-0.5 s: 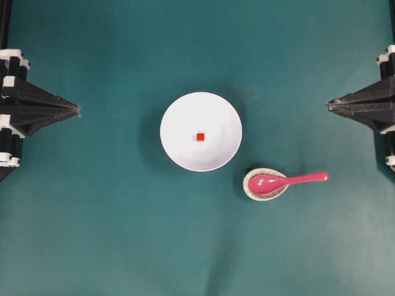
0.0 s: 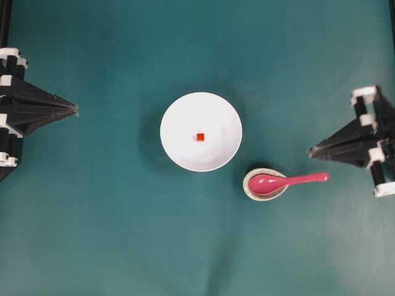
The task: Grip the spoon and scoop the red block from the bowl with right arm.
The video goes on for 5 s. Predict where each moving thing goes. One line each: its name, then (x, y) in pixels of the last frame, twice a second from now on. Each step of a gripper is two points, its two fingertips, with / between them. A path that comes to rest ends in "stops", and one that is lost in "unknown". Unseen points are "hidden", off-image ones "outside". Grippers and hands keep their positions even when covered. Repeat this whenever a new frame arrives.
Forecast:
pink spoon: (283, 182) (282, 182) (282, 182) (282, 182) (282, 181) (277, 179) (260, 178) (243, 160) (225, 141) (215, 134) (207, 130)
small red block: (201, 137) (201, 137) (201, 137) (201, 137) (201, 137) (201, 137) (201, 137) (200, 137) (200, 136) (194, 132) (186, 127)
robot's right gripper: (317, 163)/(313, 148) (321, 195)/(312, 166) (319, 191)/(314, 164) (321, 196)/(315, 169) (321, 194)/(316, 168) (317, 190)/(313, 168) (295, 191)/(291, 167) (266, 150)/(269, 128) (244, 146)/(250, 125) (243, 139)/(250, 118) (220, 135)/(228, 115)

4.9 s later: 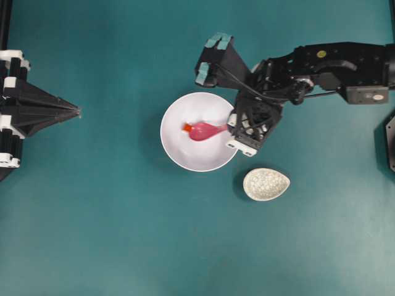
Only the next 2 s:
pink spoon: (209, 130) (203, 128) (197, 125) (207, 112) (219, 102)
small red block: (187, 128) (182, 126) (177, 124) (186, 109) (197, 99)
robot's right gripper: (226, 137)/(233, 117) (206, 131)/(214, 111) (212, 133)/(220, 114) (240, 127)/(246, 106) (267, 115)/(270, 92)

